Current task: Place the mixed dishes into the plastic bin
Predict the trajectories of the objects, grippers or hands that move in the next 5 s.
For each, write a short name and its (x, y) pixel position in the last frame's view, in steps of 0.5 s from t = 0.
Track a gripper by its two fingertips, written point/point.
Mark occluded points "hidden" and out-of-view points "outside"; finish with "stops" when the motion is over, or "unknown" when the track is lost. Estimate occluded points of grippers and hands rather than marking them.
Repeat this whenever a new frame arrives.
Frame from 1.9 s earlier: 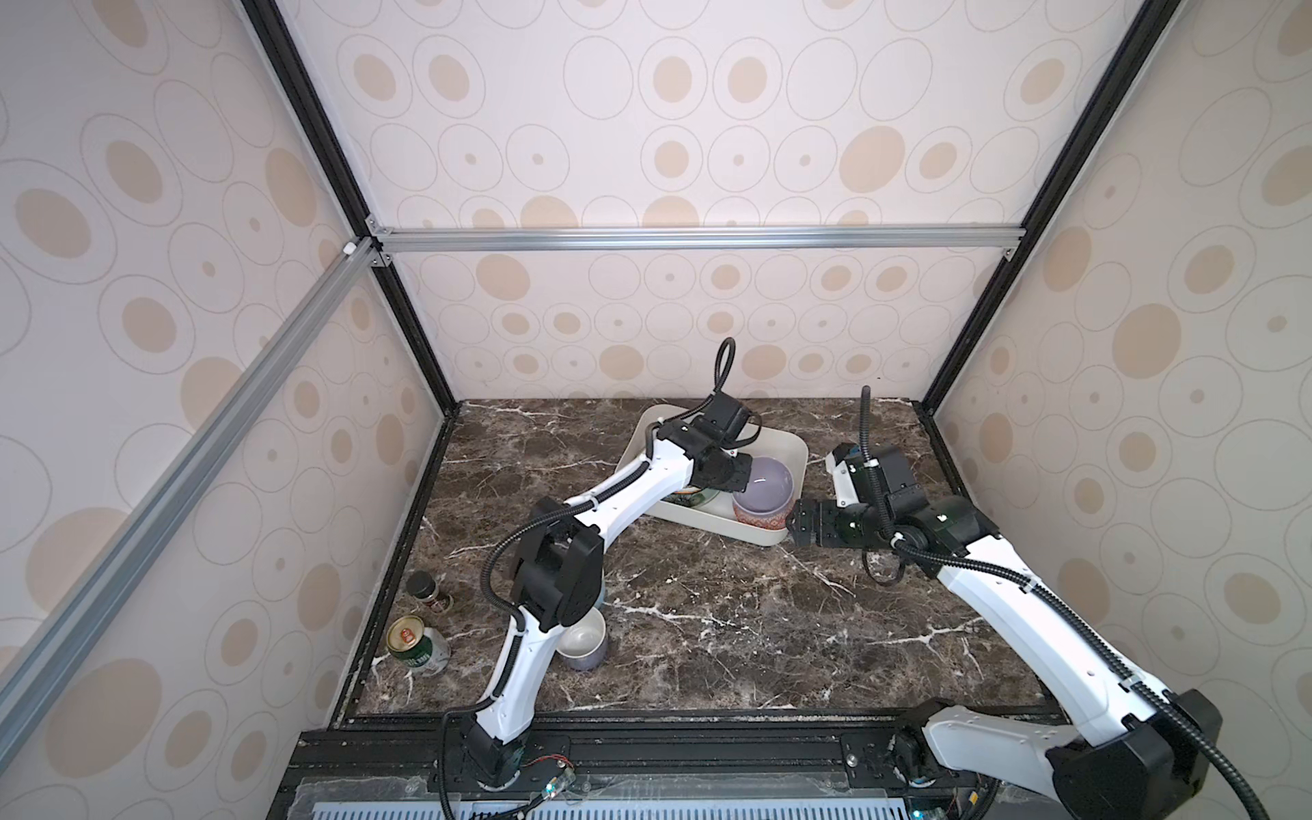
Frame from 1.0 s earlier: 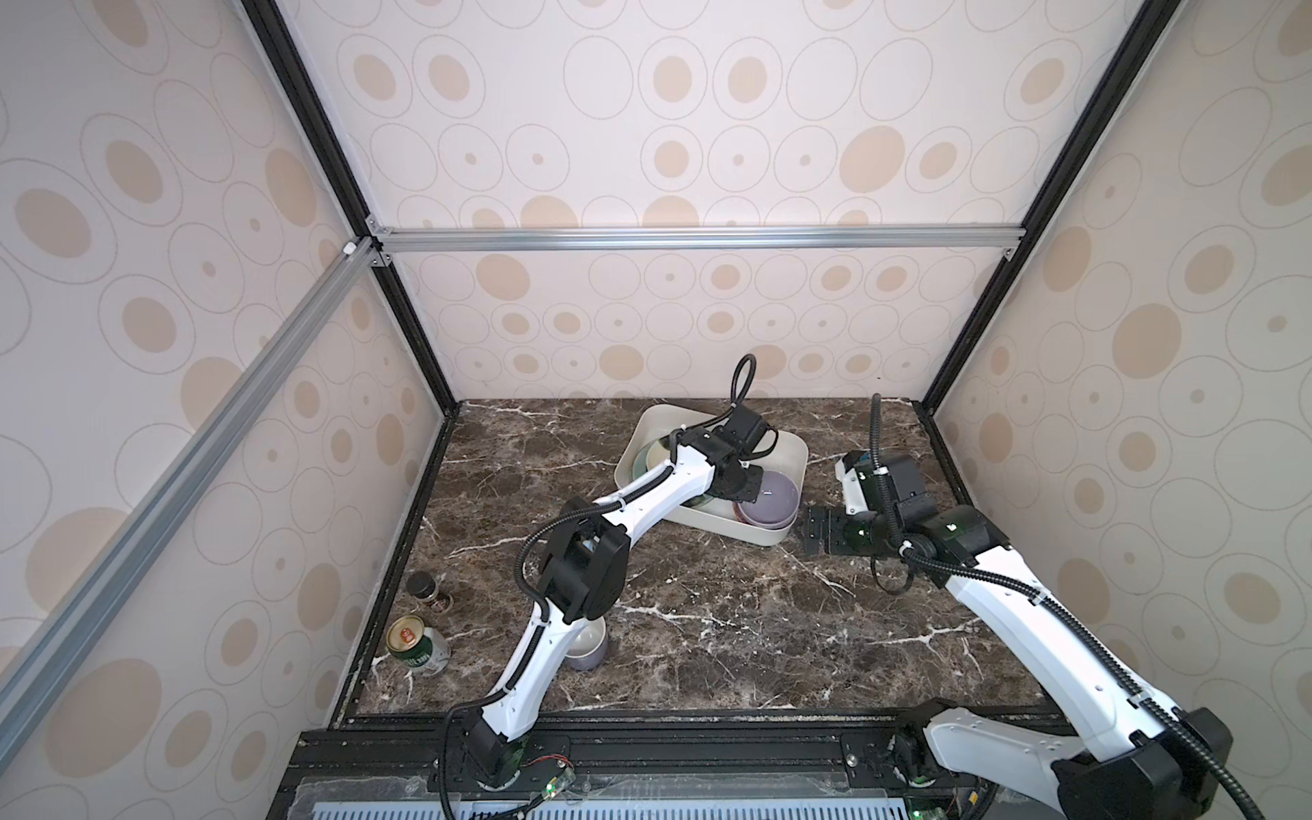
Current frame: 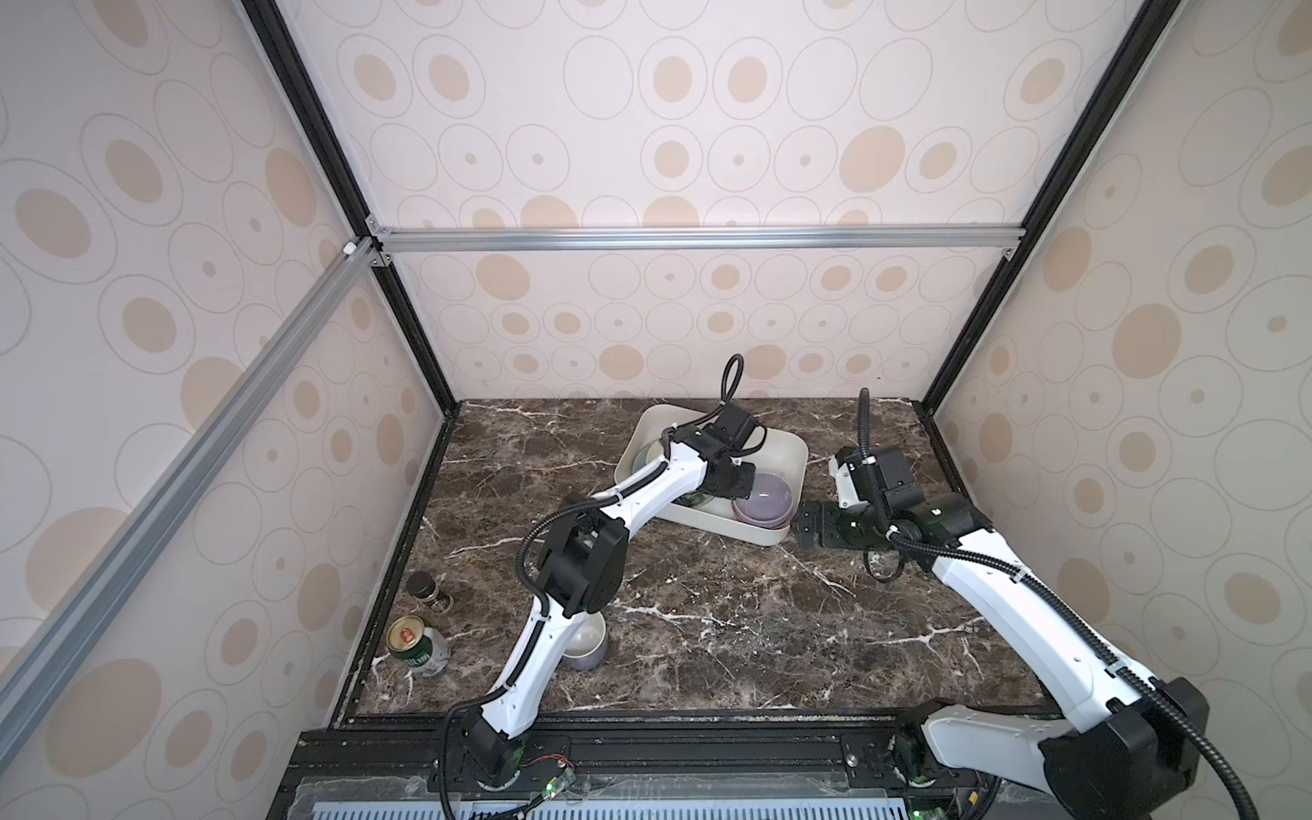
purple bowl: (761, 498) (762, 498) (763, 498) (763, 498) (762, 500) (762, 517) (770, 544) (783, 552) (793, 554) stops
white plastic bin: (711, 474) (711, 474) (711, 474) (711, 474) (711, 475) (710, 489) (719, 514) (726, 523) stops
stack of cream and green plates: (681, 467) (681, 467) (681, 467) (681, 467) (680, 469) (677, 483) (683, 506) (690, 517) stops
robot's left gripper: (733, 487)/(735, 487) (718, 474)/(737, 478) (608, 427)/(632, 427) (606, 442)/(626, 442) (618, 478)/(628, 478) (616, 499)/(618, 499) (620, 518)/(623, 518) (629, 533)/(633, 533) (633, 543)/(640, 544) (621, 534)/(649, 534) (556, 508)/(589, 503)
robot's right gripper: (793, 524)/(844, 527) (789, 524)/(840, 527) (795, 493)/(844, 501) (786, 473)/(831, 482) (785, 472)/(831, 481) (790, 472)/(837, 481) (796, 479)/(843, 488) (794, 489)/(842, 499) (794, 499)/(841, 509) stops

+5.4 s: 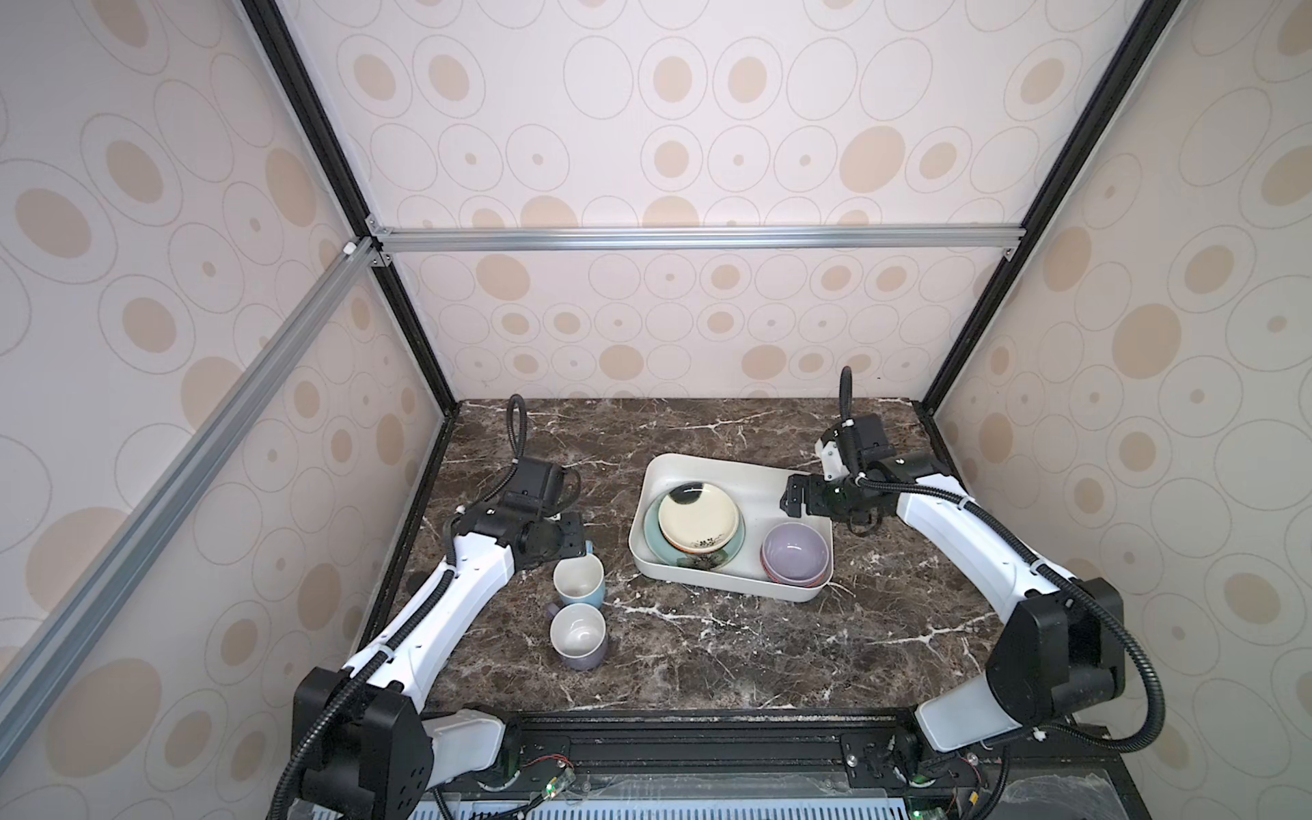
light blue mug: (580, 578) (580, 578) (585, 572) (587, 554) (598, 528) (659, 491) (720, 455) (730, 465) (740, 476) (750, 486) (751, 485)
robot's left gripper: (547, 544)/(581, 539) (550, 562)/(578, 559) (560, 567)/(579, 566) (565, 565)/(569, 565) (565, 524)/(570, 523) (607, 459)/(611, 459) (701, 455)/(705, 455) (726, 468)/(730, 468) (731, 481)/(735, 482) (725, 482)/(741, 482) (727, 475)/(748, 476)
robot's right gripper: (782, 503)/(829, 508) (781, 502)/(828, 508) (781, 503)/(828, 509) (780, 502)/(827, 507) (781, 497)/(829, 502) (781, 499)/(828, 503) (803, 498)/(852, 504) (804, 507)/(853, 514) stops

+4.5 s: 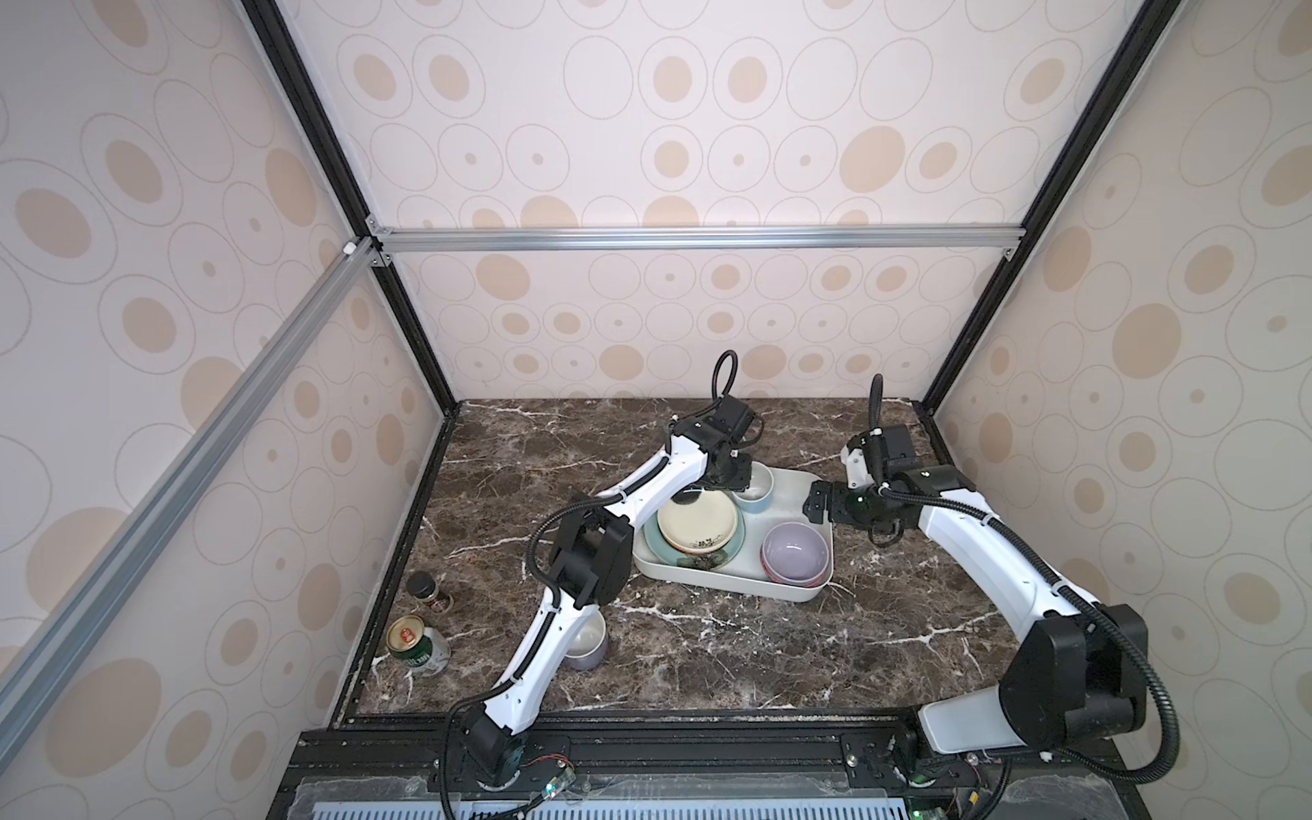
lavender mug: (580, 638) (580, 638) (580, 638) (580, 638) (580, 638) (580, 638) (581, 638) (582, 638) (583, 638) (598, 617) (633, 564)
robot's left gripper: (725, 482)/(741, 482) (727, 475)/(748, 476) (726, 458)/(755, 459) (659, 439)/(698, 440) (524, 502)/(581, 492) (473, 541)/(537, 527) (454, 568)/(521, 553) (446, 574)/(515, 558) (446, 573)/(514, 558) (443, 573)/(512, 557) (455, 549)/(523, 535)
robot's right gripper: (806, 507)/(854, 515) (806, 507)/(854, 515) (807, 507)/(856, 515) (766, 497)/(805, 496) (665, 556)/(698, 544) (601, 607)/(629, 591) (588, 625)/(612, 610) (589, 627)/(603, 618) (592, 623)/(598, 619) (601, 617)/(604, 616) (639, 561)/(641, 559)

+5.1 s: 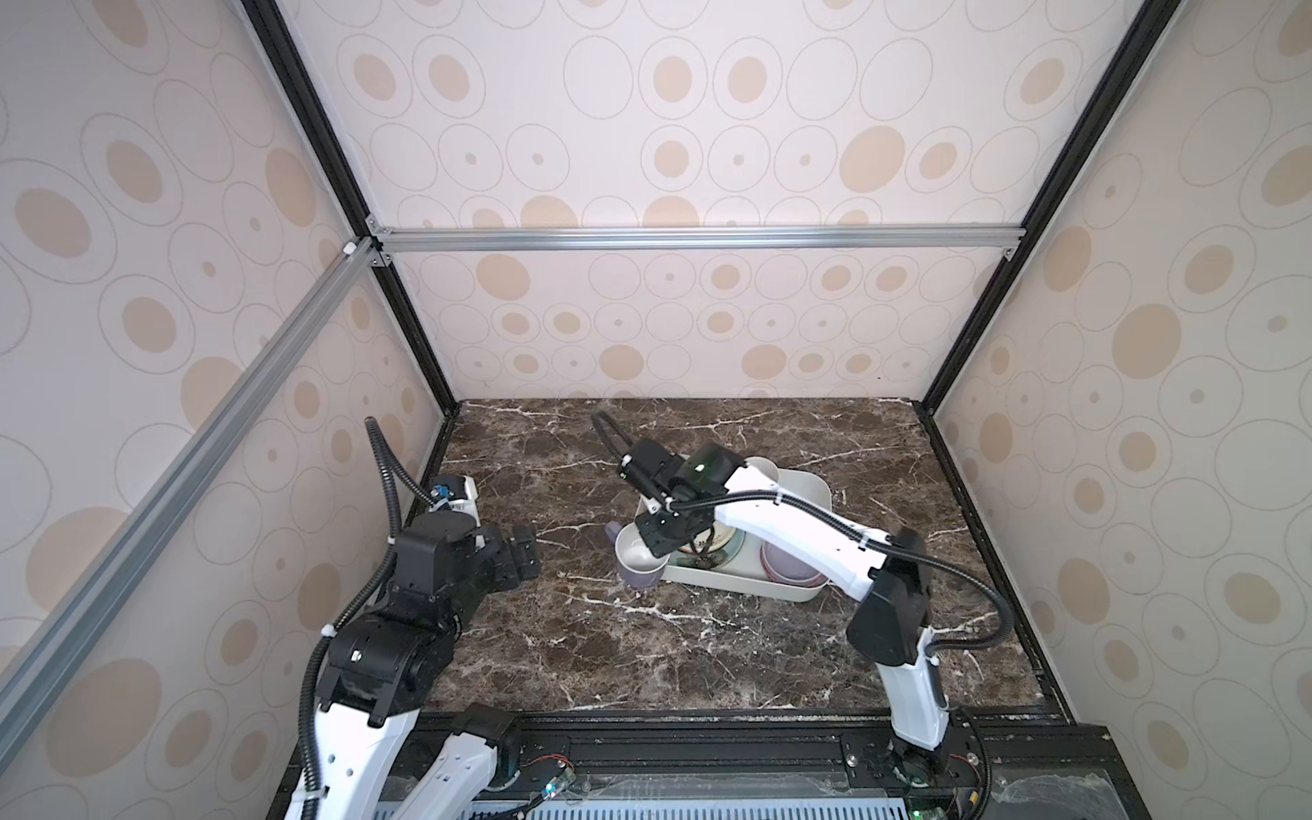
lavender mug: (640, 553) (742, 478) (804, 467) (809, 480) (803, 492) (802, 500) (803, 502) (804, 502) (804, 502) (804, 502) (784, 497)
robot's left gripper: (465, 540)/(531, 527) (508, 494)/(568, 484) (548, 449)/(603, 441) (556, 445)/(609, 438) (562, 449)/(614, 442) (569, 454)/(620, 447) (568, 456)/(619, 450) (604, 498)/(645, 497) (626, 489)/(653, 490) (642, 491)/(645, 491) (619, 495)/(621, 495)
robot's right gripper: (658, 540)/(661, 538) (759, 472)/(763, 471) (825, 463)/(829, 463) (828, 478)/(832, 478) (822, 489)/(826, 489) (818, 494)/(826, 495) (813, 472)/(843, 476) (829, 507)/(864, 513) (831, 519)/(866, 526) stops

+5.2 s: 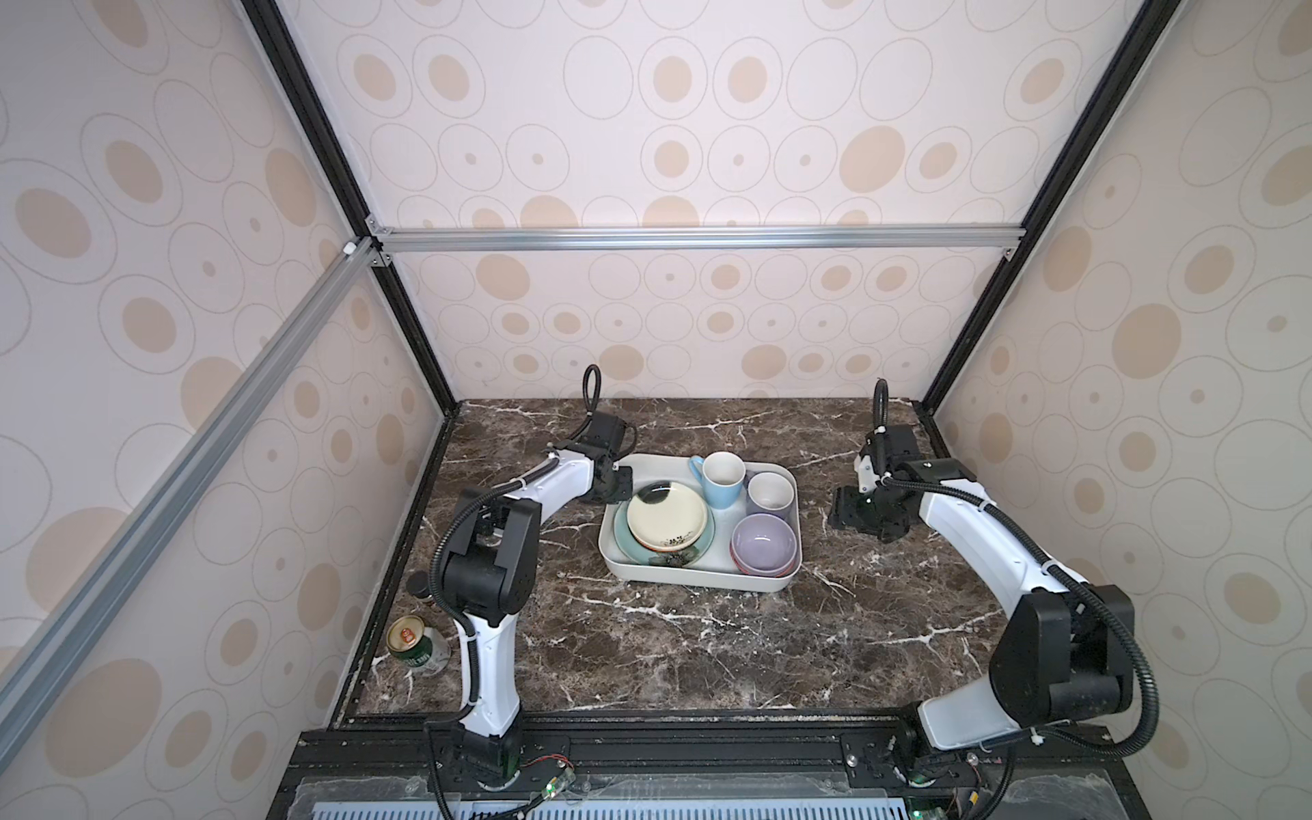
robot's left gripper: (611, 493)/(612, 493) (568, 462)/(617, 462) (510, 481)/(565, 481) (488, 523)/(542, 516) stops

